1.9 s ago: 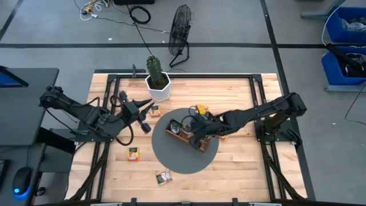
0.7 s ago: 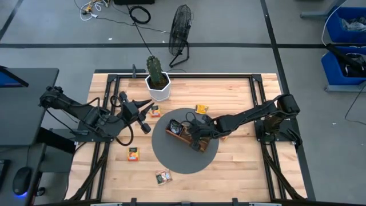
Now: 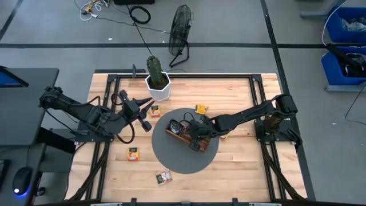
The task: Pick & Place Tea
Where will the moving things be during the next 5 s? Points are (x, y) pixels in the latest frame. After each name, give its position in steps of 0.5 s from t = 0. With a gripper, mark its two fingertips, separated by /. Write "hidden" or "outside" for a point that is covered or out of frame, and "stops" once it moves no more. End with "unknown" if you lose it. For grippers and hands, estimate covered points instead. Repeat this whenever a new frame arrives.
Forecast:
green tea packet: (164, 177) (164, 177) (164, 177) (164, 177) (164, 177) (164, 177) (164, 177) hidden hidden hidden (167, 112)
robot's left gripper: (152, 98)/(154, 101) (158, 110)/(160, 113) (158, 142)/(158, 147) (158, 163)/(160, 174) (164, 164)/(166, 173) (165, 164)/(168, 174) (165, 169)/(167, 178) (165, 170)/(166, 176) (162, 171)/(162, 171) (164, 124)/(164, 124) (163, 110)/(163, 110)
robot's right gripper: (191, 135)/(191, 134) (190, 128)/(194, 124) (198, 117)/(201, 112) (203, 126)/(206, 120) (206, 131)/(209, 126) (206, 135)/(210, 130) (206, 134)/(209, 129) (205, 134)/(208, 129) (205, 134)/(208, 129) (199, 133)/(202, 128) (186, 121)/(188, 116)

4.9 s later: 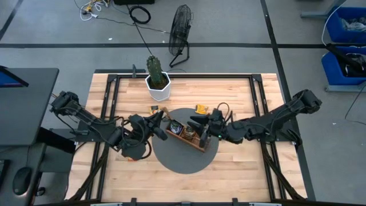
green tea packet: (166, 113) (173, 105) (179, 101) (179, 100) (179, 100) (178, 107) (178, 128) (184, 145) (185, 135) stops
robot's left gripper: (162, 111)/(162, 111) (170, 103)/(170, 103) (177, 97)/(177, 97) (177, 97)/(177, 97) (173, 95)/(175, 96) (160, 84)/(162, 86) (154, 86)/(156, 87) (154, 95)/(156, 96) stops
robot's right gripper: (188, 122)/(190, 117) (178, 119)/(180, 115) (178, 111)/(180, 107) (179, 106)/(179, 106) (179, 108)/(179, 108) (182, 114)/(182, 114) (186, 132)/(186, 132) (190, 148)/(190, 148) (194, 136)/(194, 136) (197, 134)/(197, 134) (196, 137)/(196, 137)

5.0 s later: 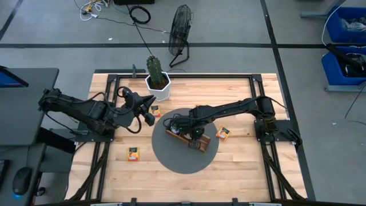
orange tea packet: (223, 133) (223, 133) (223, 133) (223, 133) (223, 133) (223, 133) (223, 133) hidden hidden (201, 113) (195, 111)
robot's left gripper: (154, 95)/(156, 97) (154, 95)/(156, 97) (155, 98)/(156, 100) (155, 107)/(157, 109) (156, 107)/(157, 109) (156, 107)/(157, 109) (156, 104)/(158, 106) (156, 104)/(158, 106) (156, 104)/(158, 106) (157, 104)/(159, 105) (173, 108)/(176, 111)
robot's right gripper: (196, 137)/(196, 137) (194, 137)/(195, 134) (191, 127)/(193, 121) (215, 121)/(217, 118) (229, 134)/(235, 130) (224, 133)/(232, 130) (225, 132)/(230, 130) (224, 129)/(224, 129) (221, 128)/(221, 128) (205, 114)/(205, 114) (197, 106)/(197, 106)

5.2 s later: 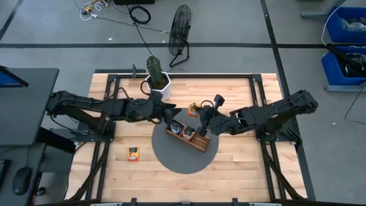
orange tea packet: (193, 110) (192, 110) (191, 110) (192, 111) (194, 115) (196, 121) (194, 122) (196, 122) (200, 126) hidden hidden
robot's left gripper: (176, 106)/(181, 110) (185, 112)/(190, 116) (186, 111)/(190, 114) (188, 112)/(188, 112) (188, 123)/(188, 123) (190, 123)/(190, 123) (191, 122)/(191, 122) (189, 122)/(189, 124) (179, 117)/(180, 120) (176, 111)/(177, 113) (176, 111)/(177, 114)
robot's right gripper: (196, 108)/(196, 108) (194, 107)/(194, 107) (194, 108)/(194, 108) (194, 109)/(194, 109) (197, 107)/(201, 100) (200, 124)/(201, 114) (199, 121)/(200, 116) (200, 117)/(200, 117) (202, 129)/(202, 129) (202, 138)/(202, 138) (202, 136)/(202, 136)

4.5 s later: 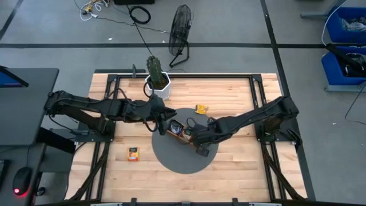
robot's left gripper: (176, 111)/(177, 113) (176, 111)/(177, 114) (176, 111)/(177, 114) (175, 111)/(176, 114) (170, 114)/(171, 116) (141, 138)/(142, 143) (133, 146)/(133, 155) (129, 147)/(130, 155) (133, 148)/(133, 156) stops
robot's right gripper: (202, 138)/(202, 138) (202, 136)/(202, 136) (204, 136)/(204, 136) (203, 136)/(205, 132) (204, 132)/(209, 124) (206, 130)/(212, 121) (203, 141)/(210, 133) (202, 145)/(208, 137) stops

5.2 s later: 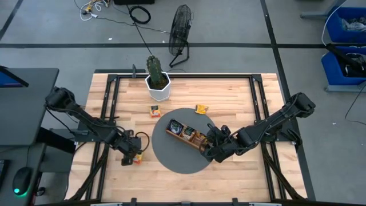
orange tea packet: (137, 157) (137, 155) (142, 151) (152, 142) (163, 134) (167, 130) (169, 127) (170, 126) (182, 130) (192, 134) (199, 137)
robot's left gripper: (135, 148)/(135, 156) (135, 148)/(135, 151) (136, 150)/(136, 150) (149, 144)/(149, 144) (158, 133)/(158, 133) (164, 127)/(164, 127) (167, 125)/(167, 125) (167, 124)/(167, 125) (166, 121)/(166, 125) stops
robot's right gripper: (202, 145)/(208, 137) (202, 145)/(208, 137) (201, 145)/(208, 137) (188, 141)/(193, 133) (177, 128)/(181, 119) (171, 129)/(174, 119) (170, 129)/(172, 121) (171, 125)/(171, 125) (183, 122)/(183, 122) (192, 137)/(192, 137) (201, 137)/(201, 137)

